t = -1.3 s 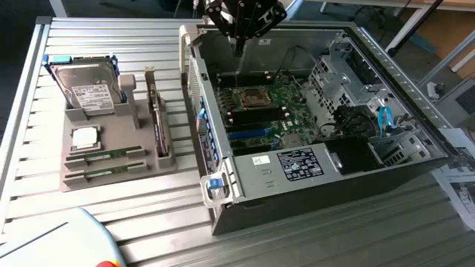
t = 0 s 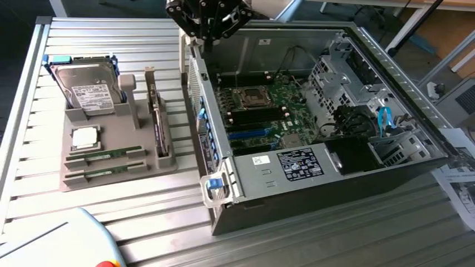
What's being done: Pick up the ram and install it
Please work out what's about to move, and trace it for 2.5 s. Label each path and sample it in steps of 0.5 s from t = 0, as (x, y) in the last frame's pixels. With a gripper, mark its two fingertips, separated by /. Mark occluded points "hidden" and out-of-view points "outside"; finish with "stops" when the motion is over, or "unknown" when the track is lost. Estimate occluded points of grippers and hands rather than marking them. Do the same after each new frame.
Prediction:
black robot gripper: (206, 51)/(210, 51) (176, 59)/(180, 59) (160, 60)/(165, 60) (135, 61)/(139, 61) (116, 63)/(121, 63) (112, 66)/(117, 66)

